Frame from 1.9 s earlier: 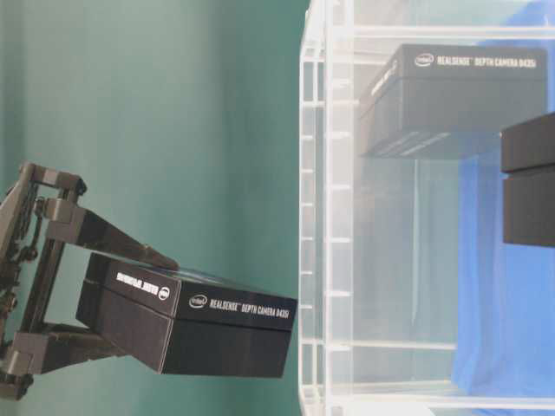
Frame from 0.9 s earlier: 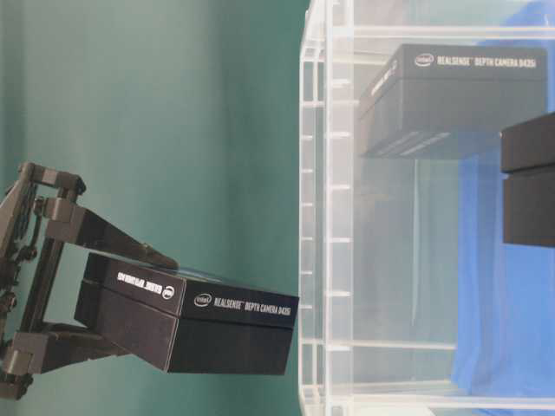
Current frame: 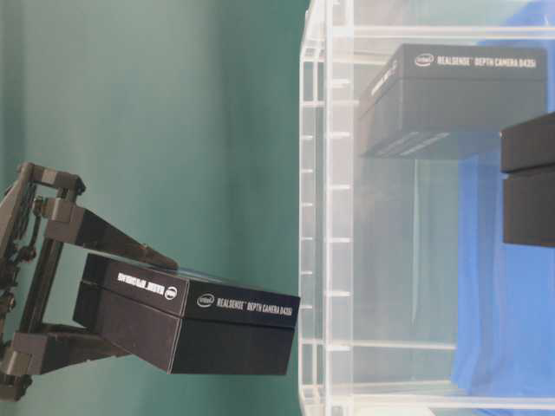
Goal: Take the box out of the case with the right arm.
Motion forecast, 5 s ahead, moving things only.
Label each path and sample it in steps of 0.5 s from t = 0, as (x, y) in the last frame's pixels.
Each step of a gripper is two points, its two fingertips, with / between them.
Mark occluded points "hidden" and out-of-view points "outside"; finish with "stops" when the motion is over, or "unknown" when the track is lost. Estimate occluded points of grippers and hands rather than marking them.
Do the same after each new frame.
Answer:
black RealSense camera box: (186, 315) (173, 345) (160, 373) (185, 389) (272, 395) (379, 398) (486, 402) (534, 404) stops
robot's right gripper: (143, 342)/(164, 266) (121, 377)/(147, 284) outside/(102, 287) outside/(74, 277) outside/(197, 298) outside/(479, 351) outside outside outside outside/(303, 285) (232, 382)/(248, 200)

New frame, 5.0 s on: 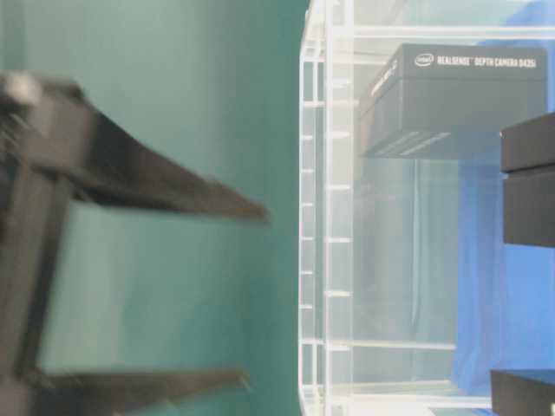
robot's right gripper: (232, 382)/(248, 200) (191, 163)/outside outside outside outside outside outside (241, 136)/(254, 51) (251, 168)/(261, 80) stops

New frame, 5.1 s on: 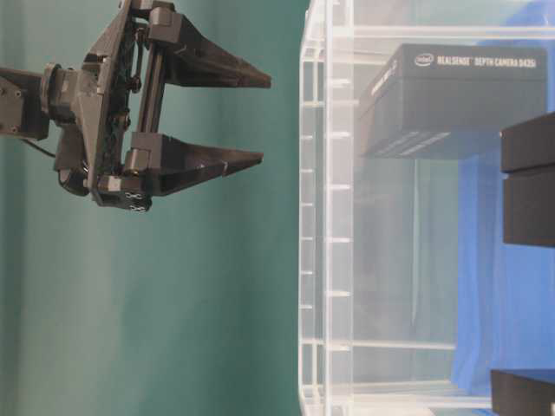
black RealSense camera box: (452, 103) (452, 103) (452, 103) (452, 103) (452, 103) (452, 103) (452, 104) (452, 106) (453, 107) (438, 115) (357, 114)
robot's right gripper: (251, 166)/(260, 78) (251, 166)/(260, 78) (251, 167)/(260, 78) (259, 162)/(266, 73) (289, 163)/(297, 72) (338, 165)/(346, 74) (379, 167)/(382, 77) (390, 172)/(394, 82) (391, 159)/(395, 89) (382, 168)/(387, 97) (283, 163)/(288, 92)

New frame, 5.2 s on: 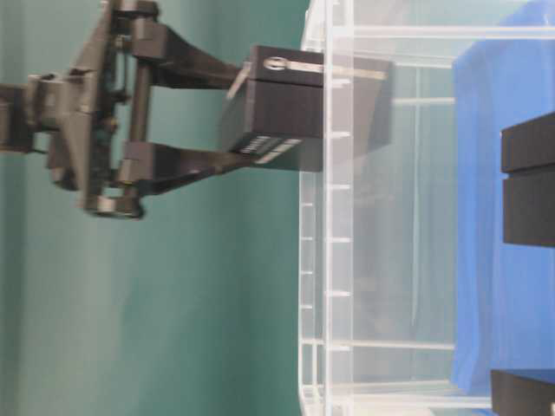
black RealSense camera box: (304, 109) (264, 103) (223, 96) (208, 94) (208, 94) (205, 83) (192, 38) (166, 8) (143, 0) (207, 0) (390, 0)
robot's right gripper: (244, 159)/(248, 87) (167, 147)/(171, 74) (148, 146)/(153, 72) (148, 147)/(152, 73) (149, 146)/(153, 72) (146, 144)/(150, 69) (128, 99)/(126, 11) (92, 47)/outside outside outside outside

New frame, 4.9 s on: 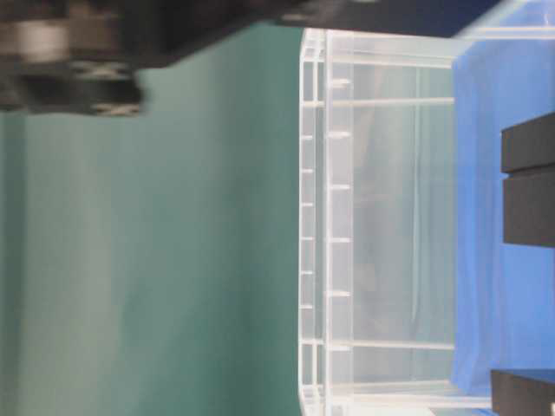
black RealSense camera box: (390, 0) hidden (543, 0) stops

